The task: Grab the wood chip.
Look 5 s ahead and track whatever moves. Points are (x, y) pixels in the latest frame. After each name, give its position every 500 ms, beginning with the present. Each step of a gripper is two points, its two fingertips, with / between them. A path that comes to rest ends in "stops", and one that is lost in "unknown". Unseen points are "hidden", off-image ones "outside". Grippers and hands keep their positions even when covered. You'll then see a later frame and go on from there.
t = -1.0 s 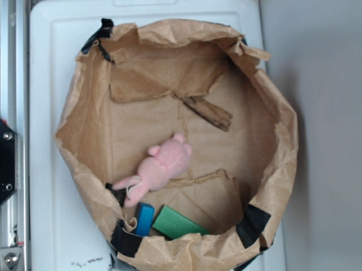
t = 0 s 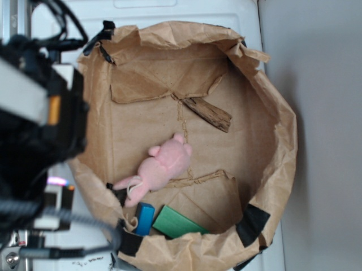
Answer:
brown wood chip: (208, 113) (208, 113) (208, 113) (208, 113) (208, 113) hidden hidden hidden hidden (206, 112) (197, 110)
blue block: (144, 220) (144, 220) (144, 220) (144, 220) (144, 220) (144, 219) (145, 219) (147, 219) (151, 220) stops
black robot gripper: (59, 189)/(63, 90) (68, 186)/(74, 90) (131, 183)/(144, 110) (160, 184)/(174, 118) (175, 184)/(191, 124) (191, 175)/(209, 118) (205, 164)/(226, 110) (209, 157)/(232, 104) (206, 154)/(231, 102) (203, 136)/(227, 85) (189, 126)/(212, 78)

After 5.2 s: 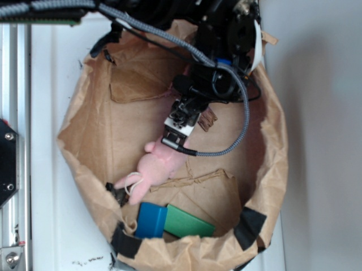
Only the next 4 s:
brown wood chip: (193, 108) (194, 108) (195, 108) (195, 108) (195, 108) (195, 108) (196, 108) (184, 110) (169, 105)
pink plush bunny: (157, 163) (157, 163) (157, 163) (157, 163) (157, 163) (157, 163) (156, 162) (152, 167) (149, 163)
black robot gripper: (182, 123)/(205, 76) (190, 121)/(210, 80) (199, 120)/(209, 99) (197, 120)/(207, 99) (195, 120)/(204, 100) (192, 120)/(202, 100) (192, 119)/(201, 100) (181, 121)/(191, 102) (166, 115)/(176, 97)

